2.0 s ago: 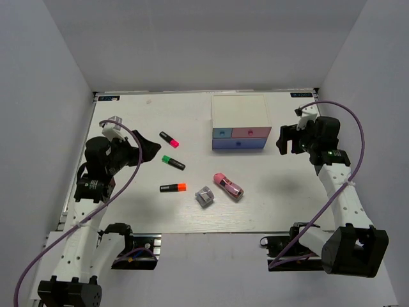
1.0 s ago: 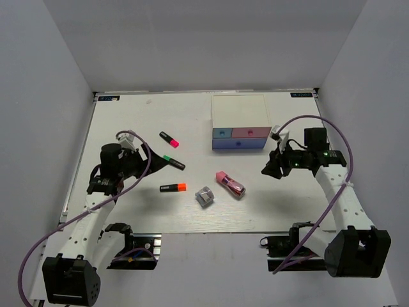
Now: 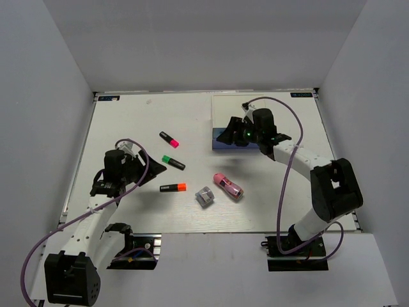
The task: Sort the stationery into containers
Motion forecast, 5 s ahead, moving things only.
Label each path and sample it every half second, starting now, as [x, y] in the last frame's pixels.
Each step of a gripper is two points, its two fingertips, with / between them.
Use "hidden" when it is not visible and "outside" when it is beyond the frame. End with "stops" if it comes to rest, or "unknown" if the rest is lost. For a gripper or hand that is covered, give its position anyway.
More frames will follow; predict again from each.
white mini drawer cabinet: [240, 122] [240, 122] [240, 121] [240, 121] [241, 121] [241, 123] [238, 128] [234, 131] stops
small light blue drawer: [222, 133] [222, 133] [222, 133] [222, 132] [223, 133] [225, 141] [222, 147] [220, 153] stops
pink drawer: [251, 132] [251, 132] [251, 132] [251, 131] [252, 131] [254, 133] [251, 138] [248, 142] stops
robot's left gripper: [156, 174]/[165, 167] [156, 174]/[165, 167] [155, 174]/[165, 167] [155, 173]/[165, 166] [156, 175]/[165, 167] [157, 177]/[166, 166] [158, 171]/[168, 161] [161, 169]/[172, 159] [164, 167]/[175, 159] [174, 159]/[179, 157] [174, 171]/[185, 167]
robot's right gripper: [217, 139]/[226, 140] [217, 138]/[223, 139] [218, 135]/[225, 136] [219, 134]/[224, 135] [221, 137]/[224, 138] [223, 151]/[226, 152] [219, 157]/[222, 157] [218, 165]/[222, 166] [218, 175]/[225, 176] [221, 177]/[228, 174] [220, 200]/[224, 182]

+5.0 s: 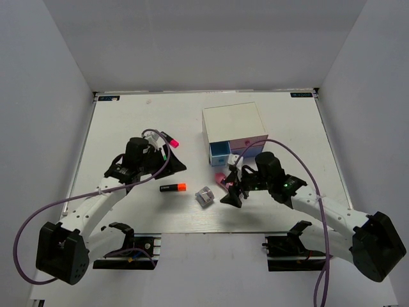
clear jar of paper clips: [204, 196] [204, 196] [204, 196] [204, 196] [204, 196] [202, 195] [202, 184] [213, 149] [216, 140] [219, 140] [221, 142]
robot's left gripper: [174, 171]/[185, 167] [174, 175]/[185, 171] [171, 180]/[182, 175] [170, 181]/[181, 176] [168, 183]/[179, 178] [165, 184]/[177, 179] stops
robot's right gripper: [220, 200]/[224, 182] [211, 208]/[213, 196] [202, 201]/[211, 185] [199, 200]/[211, 187] [198, 199]/[206, 190] [198, 195]/[204, 185] [202, 191]/[204, 176] [210, 158]/[216, 144] [215, 147]/[218, 133] [218, 147]/[218, 134] [222, 150]/[220, 138]

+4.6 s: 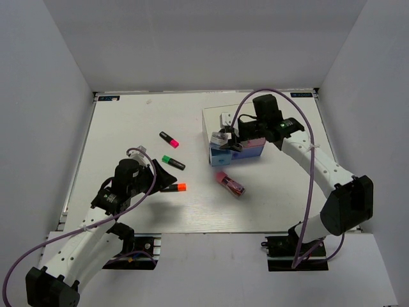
clear jar of paper clips: [219, 140] [221, 143] [223, 145] [223, 146] [222, 148] [220, 150] [220, 150] [220, 150] [220, 150] [219, 148] hidden
robot's right gripper: [219, 147]/[218, 134] [223, 152]/[220, 139] [223, 151]/[219, 139] [223, 151]/[219, 140] [223, 152]/[219, 139] [225, 158]/[219, 139] [223, 167]/[221, 147] [220, 160]/[219, 149] [220, 165]/[220, 165] [217, 157]/[217, 157] [213, 146]/[213, 146]

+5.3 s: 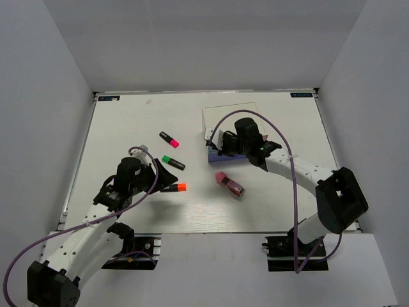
pink drawer: [248, 142] [248, 142] [248, 142] [248, 142] [247, 141] [249, 149] stops
clear tube with pink cap: [230, 184] [230, 184] [230, 184] [230, 184] [230, 184] [230, 184] [230, 184] [230, 184] [230, 184] [228, 185] [223, 190]
robot's left gripper: [166, 183]/[177, 178] [166, 183]/[177, 178] [167, 182]/[178, 177] [167, 182]/[178, 177] [167, 182]/[178, 177] [167, 184]/[178, 179] [166, 191]/[178, 184] stops
robot's right gripper: [214, 146]/[214, 146] [235, 153]/[240, 148] [247, 153]/[254, 151] [244, 144]/[250, 143] [244, 144]/[247, 143] [249, 161]/[252, 160] [243, 173]/[252, 170] [235, 192]/[242, 179] [232, 193]/[238, 180] [230, 193]/[233, 183] [231, 206]/[230, 194]

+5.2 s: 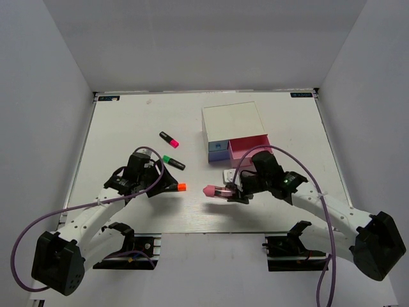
pink drawer: [250, 151] [250, 151] [250, 151] [250, 151] [250, 151] [250, 151] [250, 151] [250, 151] [250, 150] [249, 146] [248, 142]
clear tube with pink cap: [220, 193] [221, 159] [239, 141] [250, 140] [250, 142] [249, 141] [250, 152] [250, 153] [250, 152] [249, 149] hidden
robot's right gripper: [226, 200]/[225, 187] [223, 165]/[225, 152] [244, 146]/[248, 134] [256, 148]/[257, 135] [255, 150]/[254, 138] [253, 148]/[254, 134] [253, 147]/[253, 135] [249, 152]/[249, 152] [248, 169]/[248, 169] [243, 152]/[243, 152] [239, 143]/[239, 143]

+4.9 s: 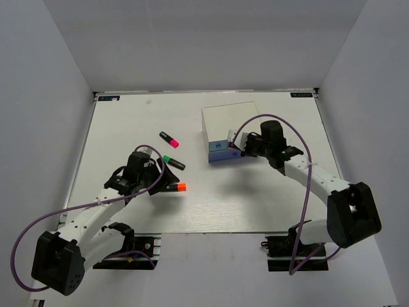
robot's left gripper: [167, 186]/[178, 180] [166, 186]/[178, 180] [166, 187]/[178, 181] [166, 188]/[178, 181] [166, 189]/[178, 182] [170, 185]/[181, 178] [181, 163]/[190, 160] stops
robot's right gripper: [239, 143]/[239, 143] [239, 145]/[239, 145] [237, 171]/[244, 159] [236, 162]/[243, 159] [234, 158]/[243, 156] [233, 160]/[241, 160] [235, 156]/[242, 157] [235, 155]/[242, 157] [234, 155]/[240, 157] [234, 151]/[240, 153] [235, 150]/[238, 151]

